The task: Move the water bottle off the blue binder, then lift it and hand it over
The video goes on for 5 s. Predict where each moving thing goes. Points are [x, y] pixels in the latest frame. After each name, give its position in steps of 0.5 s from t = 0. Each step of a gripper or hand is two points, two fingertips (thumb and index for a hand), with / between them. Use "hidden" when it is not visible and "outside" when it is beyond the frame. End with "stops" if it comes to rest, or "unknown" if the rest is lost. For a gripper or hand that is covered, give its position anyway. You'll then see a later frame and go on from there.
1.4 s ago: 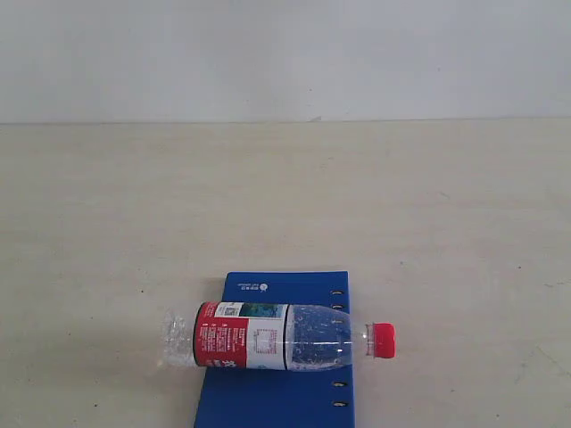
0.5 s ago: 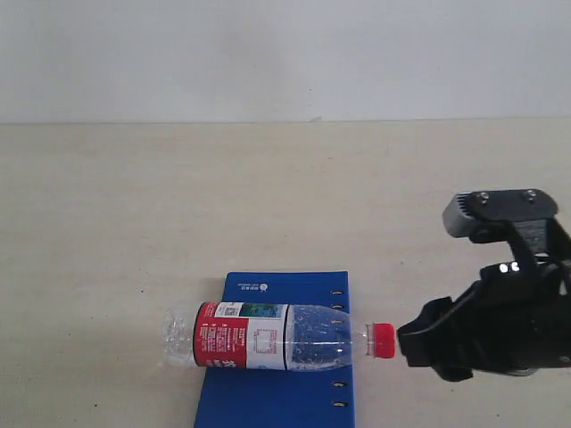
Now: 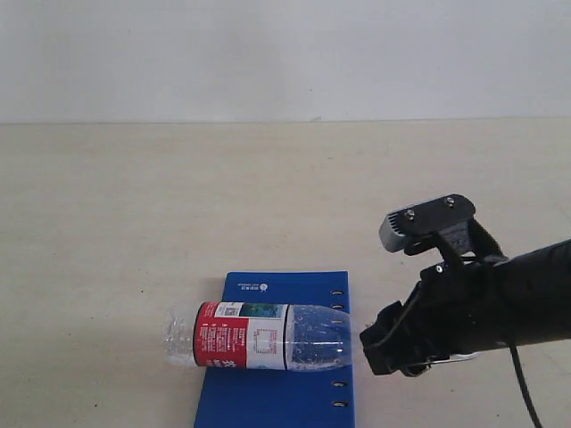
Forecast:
clear water bottle with red cap: [275, 336] [273, 337] [271, 337] [269, 338] [272, 299] [284, 200] [351, 92] [244, 151] [142, 213] [129, 223] [128, 224]
robot's right gripper: [365, 345]/[403, 322] [361, 370]/[370, 314] [370, 363]/[374, 329] [370, 367]/[377, 293] [358, 376]/[362, 299] [347, 346]/[350, 310] [386, 143]/[419, 131] [406, 109]/[441, 95] [265, 151]/[265, 151] [224, 245]/[282, 187] [193, 291]/[252, 208]

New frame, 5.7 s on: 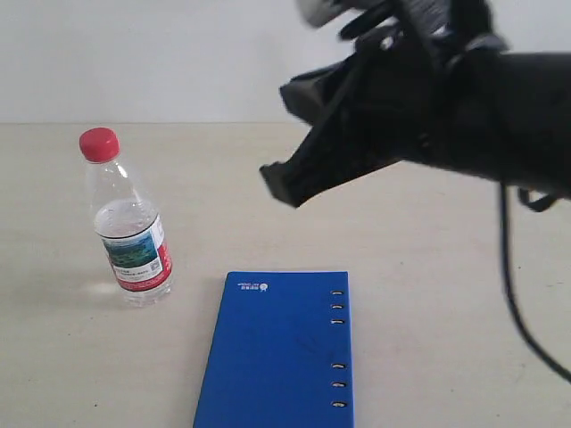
clear water bottle with red cap: [128, 224] [128, 224] [128, 224] [134, 217] [132, 216] [144, 163] [173, 84] [184, 98] [183, 105] [187, 108] [182, 111]
robot's left gripper: outside outside [27, 198]/[84, 221] [112, 215]/[173, 242] [132, 213]/[170, 228] [146, 154]/[185, 169] [161, 64]/[200, 72] [186, 102]/[218, 107] [176, 110]/[213, 116] [167, 115]/[215, 129] [125, 144]/[179, 155]
robot's right gripper: [295, 77]/[298, 75] outside outside outside outside outside outside outside outside outside outside

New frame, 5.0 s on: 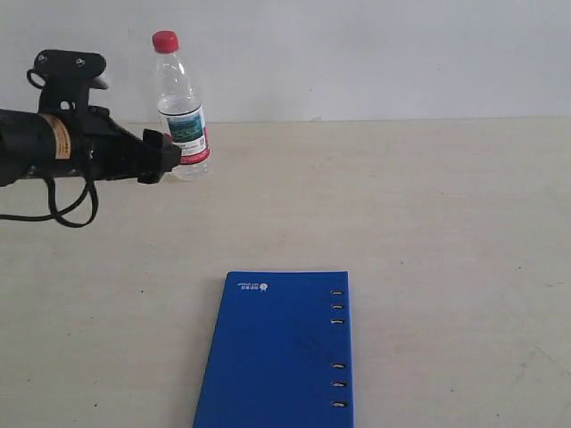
blue ring binder: [279, 352] [279, 352] [279, 352] [279, 352] [279, 352] [279, 352] [280, 352] [286, 351] [296, 349] [296, 348] [293, 343]
robot's left gripper: [125, 144]/[179, 155] [117, 257]/[121, 258] [165, 317]/[169, 318] [232, 223]/[235, 225] [73, 240]/[76, 242] [180, 288]/[184, 288] [189, 331]/[220, 331] [219, 333]/[247, 331] [240, 319]/[266, 313] [249, 321]/[274, 314] [282, 333]/[286, 332]
robot's right gripper: outside outside [410, 210]/[410, 210] [380, 165]/[380, 165] [367, 146]/[367, 146] [402, 198]/[402, 198] [364, 318]/[364, 318] [376, 312]/[376, 312] [375, 313]/[375, 313] [373, 316]/[374, 316] [372, 318]/[372, 318]

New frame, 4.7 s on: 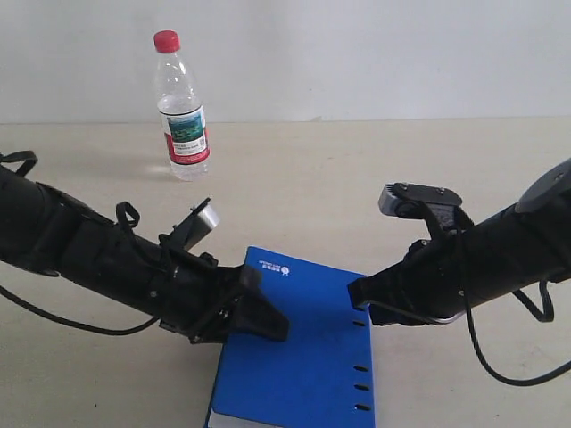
blue ring binder: [296, 348] [291, 340] [284, 309] [281, 300] [276, 317] [272, 334] [265, 335] [256, 326] [255, 325] stops
human hand: outside [267, 99]/[278, 131] [238, 56]/[254, 100] [228, 40]/[248, 88] [232, 51]/[252, 92] [237, 62]/[256, 96] [245, 70]/[263, 108] [255, 76]/[271, 126] [252, 76]/[269, 125] [250, 75]/[266, 125] [248, 74]/[264, 124]
robot's left gripper: [264, 337]/[288, 329] [276, 330]/[280, 329] [272, 274]/[275, 274] [283, 218]/[285, 218] [213, 309]/[231, 316] [168, 281]/[172, 282] [161, 297]/[164, 297] [204, 329]/[206, 329] [171, 294]/[174, 294] [179, 346]/[181, 347] [174, 320]/[209, 312]
robot's right gripper: [372, 317]/[373, 317] [374, 306]/[374, 306] [342, 261]/[393, 253] [404, 246]/[463, 247] [390, 267]/[443, 273] [377, 377]/[389, 373] [357, 337]/[357, 337] [309, 266]/[309, 266] [354, 316]/[354, 316] [311, 285]/[311, 285] [315, 260]/[315, 260]

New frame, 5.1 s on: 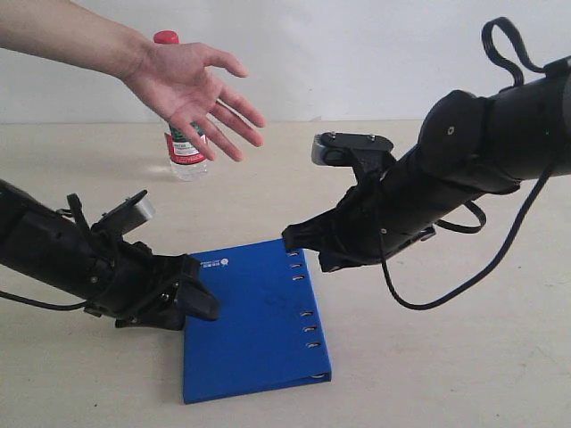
blue ring binder: [252, 323] [261, 320] [270, 317] [266, 312] [260, 306] [255, 286] [253, 271] [255, 268] [252, 266] [250, 264] [247, 261]
human hand: [247, 74]/[263, 124] [244, 73]/[260, 122] [241, 72]/[258, 121] [238, 73]/[256, 121] [236, 76]/[254, 121] [236, 75]/[254, 120] [235, 72]/[255, 118] [237, 78]/[256, 123] [244, 91]/[262, 135] stops
robot's left gripper: [183, 321]/[217, 311] [200, 307]/[231, 296] [205, 307]/[235, 296] [221, 312]/[248, 294] [238, 296]/[250, 286] [255, 277]/[256, 276] [256, 264]/[257, 262] [258, 266]/[260, 264] [256, 262]/[257, 260] stops
robot's right gripper: [322, 263]/[322, 263] [349, 281]/[349, 281] [375, 316]/[375, 316] [344, 321]/[344, 321] [324, 324]/[324, 324] [300, 264]/[343, 259] [307, 290]/[381, 279] [326, 229]/[355, 265] [253, 254]/[301, 271] stops

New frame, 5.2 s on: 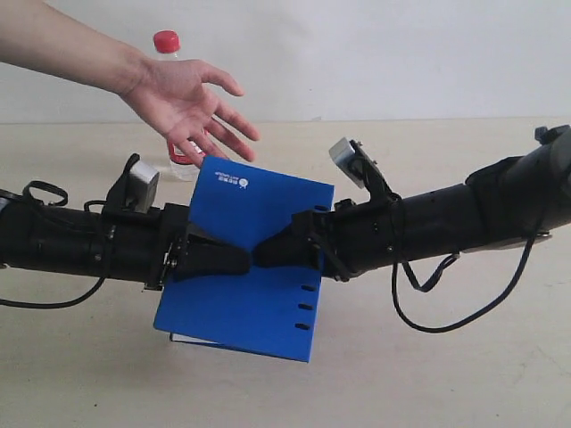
blue ring binder: [246, 260] [253, 266] [285, 248] [299, 202] [256, 157] [228, 132] [208, 109] [197, 117] [199, 120] [203, 115] [212, 118]
human hand: [242, 94]/[258, 137] [242, 94]/[258, 138] [241, 92]/[257, 137] [242, 89]/[250, 130] [242, 86]/[234, 118] [216, 69]/[208, 97] [195, 45]/[187, 75] [184, 52]/[175, 81] [188, 54]/[178, 83] [191, 48]/[181, 78] [196, 52]/[186, 82]
robot's left gripper: [252, 267]/[253, 265] [213, 293]/[248, 264] [199, 256]/[216, 216] [180, 217]/[181, 216] [72, 218]/[75, 219] outside outside/[0, 246] [3, 258]/[6, 260] outside outside outside
robot's right gripper: [255, 260]/[278, 269] [264, 267]/[284, 275] [316, 255]/[324, 260] [339, 189]/[347, 195] [283, 153]/[292, 160] [238, 110]/[250, 116] [202, 93]/[260, 117] [334, 137]/[344, 136] outside outside outside

